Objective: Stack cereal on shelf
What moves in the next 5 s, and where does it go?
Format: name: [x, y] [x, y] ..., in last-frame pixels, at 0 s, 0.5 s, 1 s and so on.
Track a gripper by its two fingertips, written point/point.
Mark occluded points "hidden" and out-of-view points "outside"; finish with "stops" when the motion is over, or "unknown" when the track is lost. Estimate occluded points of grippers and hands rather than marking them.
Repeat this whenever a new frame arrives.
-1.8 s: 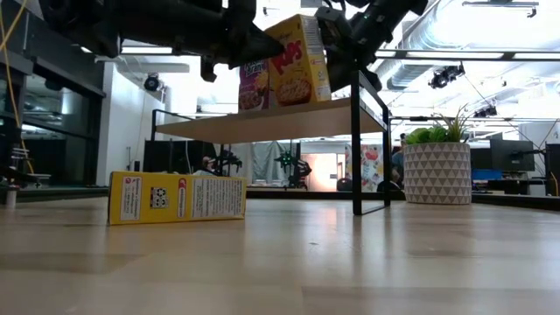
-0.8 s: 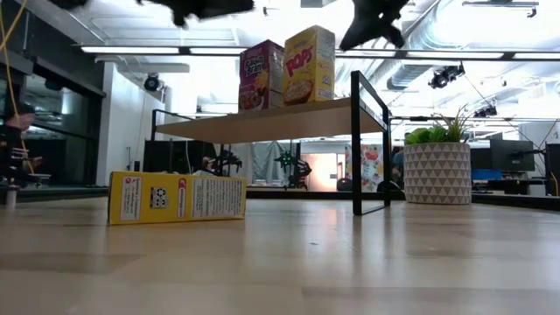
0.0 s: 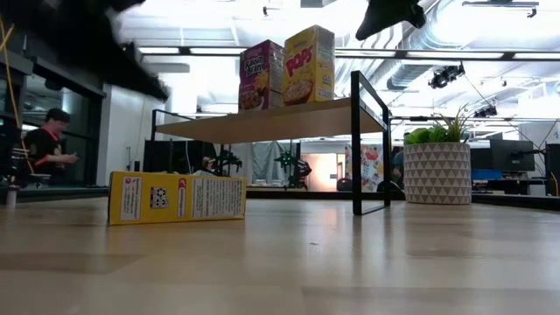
yellow Corn Pops box: [177, 198] [177, 198] [177, 198] [175, 198] [167, 199] [159, 199] [123, 151] [74, 144] [113, 146] [151, 148] [171, 150]
robot's left gripper: [169, 96]/[162, 91] [140, 139]/[137, 134] [128, 137]/[127, 137] [131, 162]/[131, 162] [111, 169]/[111, 169] [98, 164]/[98, 164] [62, 188]/[62, 188] [69, 185]/[69, 185] [83, 166]/[83, 166] [104, 146]/[104, 146] [112, 143]/[112, 143]
robot's right gripper: [356, 40]/[356, 40] [359, 71]/[359, 71] [352, 58]/[352, 58] stops

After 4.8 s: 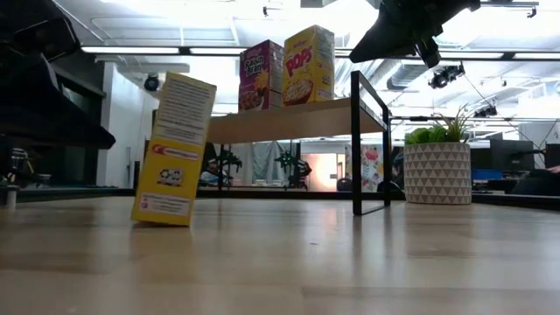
yellow Corn Pops box: [174, 150] [166, 150] [157, 150] [159, 150] [160, 150] [161, 150] [160, 150] [185, 141] [233, 149] [242, 152] [242, 152]
robot's left gripper: [112, 143]/[112, 143] [85, 122]/[85, 122] [134, 18]/outside [199, 29]/[149, 0] [198, 65]/[123, 55] [199, 93]/[123, 97] [202, 111]/[134, 117] [203, 106]/[162, 109] [263, 54]/[236, 46] [246, 3]/outside outside
robot's right gripper: [351, 59]/[351, 59] [351, 59]/[351, 59] [351, 59]/[351, 59] [351, 62]/[351, 62] [348, 70]/[348, 70] [348, 70]/[348, 70] [348, 70]/[348, 70] [348, 70]/[348, 70] [347, 69]/[347, 69] [329, 25]/[332, 30] outside

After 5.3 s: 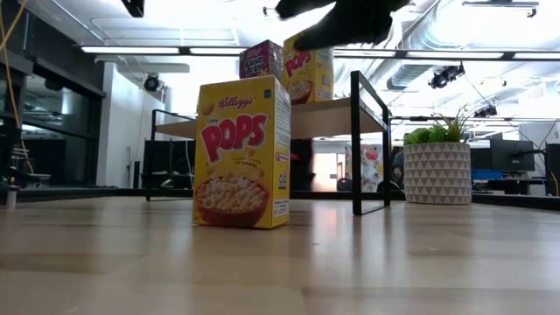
yellow Corn Pops box: [242, 152] [242, 152] [242, 152] [243, 152] [238, 106] hidden hidden [339, 11] [334, 42] [339, 60] [339, 71]
robot's right gripper: [283, 13]/[298, 45] [266, 62]/[289, 85] [246, 118]/[273, 131] [243, 120]/[265, 131] [242, 67]/[249, 86] outside outside outside [328, 28]/[337, 32] [330, 50]/[339, 56] [331, 64]/[340, 69]

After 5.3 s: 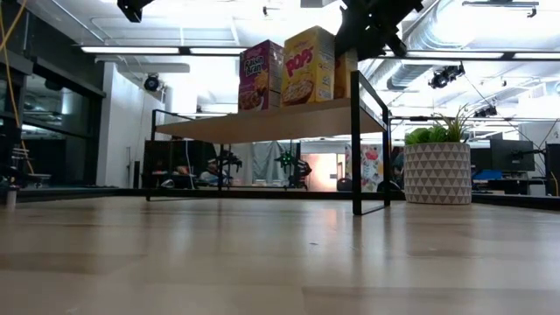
robot's right gripper: [327, 61]/[336, 67] [326, 60]/[335, 67] [323, 58]/[338, 69] [325, 53]/[339, 64] [320, 36]/[334, 48] [319, 32]/[332, 44] [317, 18]/[330, 31] [315, 6]/[327, 22] outside/[342, 9] [388, 21]/[399, 30] [405, 86]/[418, 89]

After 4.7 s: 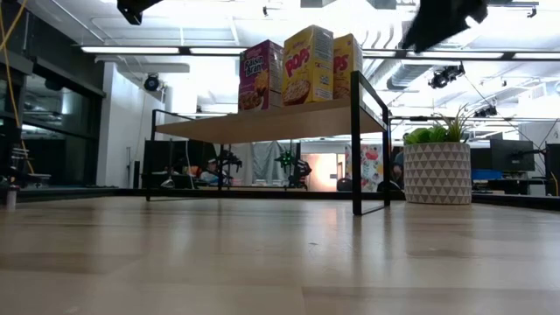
robot's left gripper: outside outside outside outside outside outside [220, 7]/outside [285, 56]/[285, 56] [311, 60]/[311, 60] [329, 56]/[329, 56] [292, 45]/[292, 45]
robot's right gripper: [401, 49]/[413, 53] [394, 75]/[407, 83] [366, 53]/[372, 62] [358, 82]/[359, 82] [355, 78]/[355, 78] [352, 70]/[352, 70] [355, 58]/[355, 58] [364, 67]/[364, 67] stops

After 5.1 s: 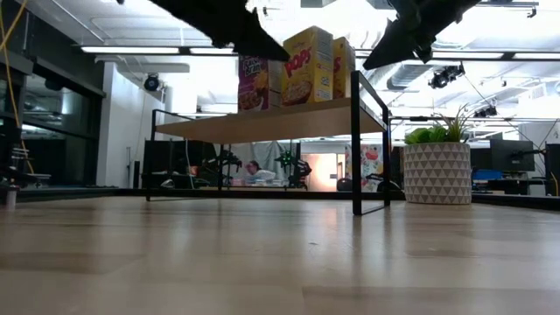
robot's left gripper: [288, 57]/[288, 57] [302, 71]/[302, 71] [305, 64]/[305, 64] [311, 73]/[311, 73] [336, 64]/[336, 64] [339, 53]/[339, 53] [305, 51]/[305, 51] [312, 67]/[312, 67] [321, 57]/[321, 57] outside outside
robot's right gripper: [364, 68]/[364, 68] [364, 68]/[364, 68] [364, 69]/[364, 69] [363, 67]/[363, 67] [363, 67]/[363, 67] [363, 67]/[363, 67] [363, 67]/[363, 67] [363, 67]/[363, 67] [363, 67]/[363, 67] [377, 63]/[377, 63] [374, 35]/[374, 35]

